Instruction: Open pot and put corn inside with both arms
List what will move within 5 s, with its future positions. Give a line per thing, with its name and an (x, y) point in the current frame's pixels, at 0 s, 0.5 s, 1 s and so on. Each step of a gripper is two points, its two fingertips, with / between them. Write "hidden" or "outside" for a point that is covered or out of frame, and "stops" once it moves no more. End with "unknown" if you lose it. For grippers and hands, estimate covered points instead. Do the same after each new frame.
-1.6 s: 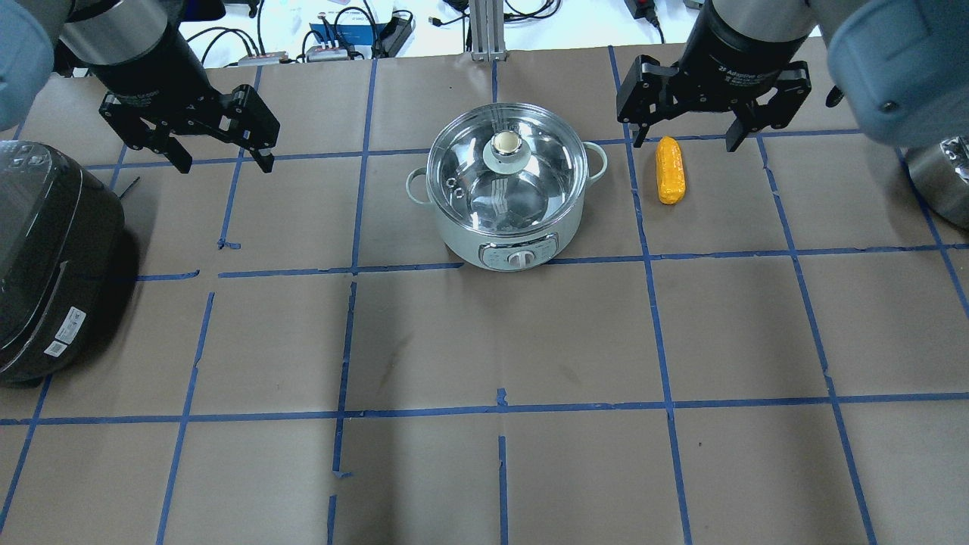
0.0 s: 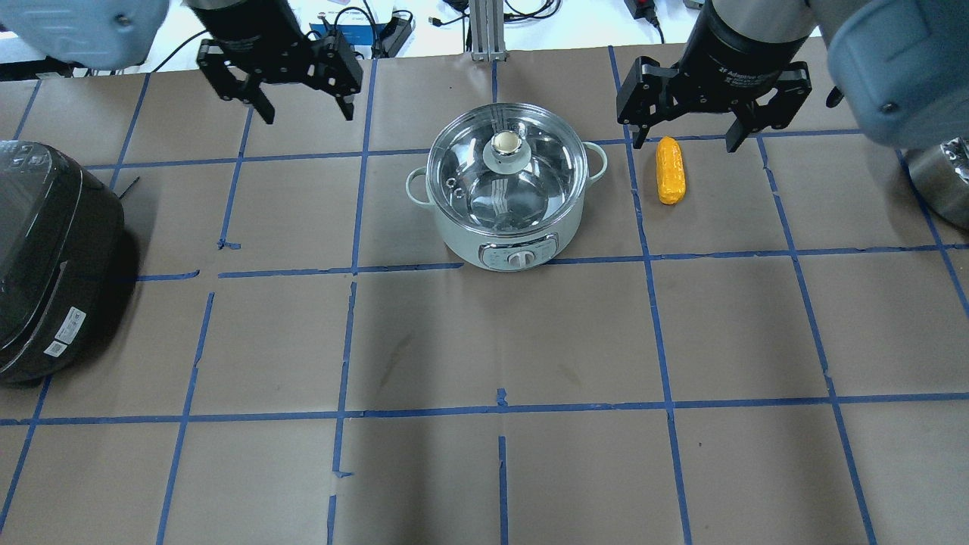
glass pot lid: (507, 167) (507, 167) (507, 167) (507, 167) (506, 160) (475, 137) (342, 109) (277, 148) (287, 175) (298, 195) (298, 195)
robot's left gripper: (275, 120)/(347, 116) (416, 119)/(480, 108) (465, 139)/(523, 120) (476, 151)/(532, 132) (491, 152)/(527, 139) (470, 118)/(503, 107) (319, 87)/(351, 83) (258, 133)/(287, 131) (270, 158)/(297, 156) (273, 170)/(304, 168) (247, 153)/(298, 148)
robot's right gripper: (640, 141)/(724, 145) (640, 141)/(724, 145) (640, 141)/(724, 145) (640, 141)/(724, 145) (640, 141)/(724, 145) (649, 138)/(733, 143) (694, 96)/(776, 104) (679, 100)/(741, 105) (676, 136)/(723, 140) (670, 155)/(710, 161) (656, 159)/(687, 165)

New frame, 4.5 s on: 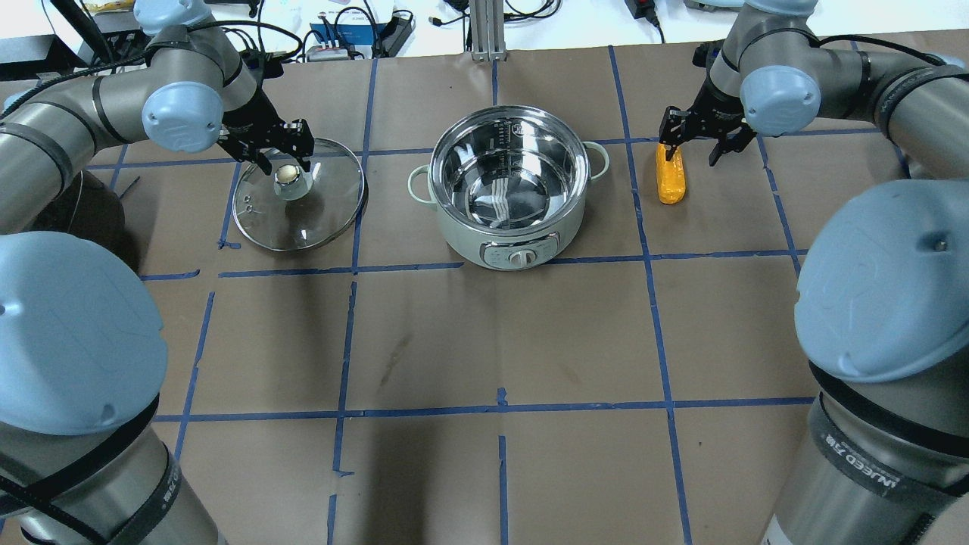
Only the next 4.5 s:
yellow corn cob: (669, 170) (669, 170) (669, 166) (633, 133) (541, 141) (505, 171) (503, 189) stops
robot's left gripper: (272, 170)/(304, 167) (246, 152)/(298, 147) (206, 127)/(271, 125) (202, 130)/(275, 132) (210, 142)/(284, 145) (206, 144)/(281, 148) (204, 149)/(279, 153) (203, 172)/(279, 176) stops
robot's right gripper: (670, 155)/(709, 161) (656, 159)/(686, 166) (660, 169)/(678, 173) (647, 114)/(669, 117) (531, 133)/(554, 133) (494, 165)/(515, 165) (493, 179)/(516, 179) (485, 144)/(541, 145) (582, 151)/(659, 154) (656, 188)/(741, 194)

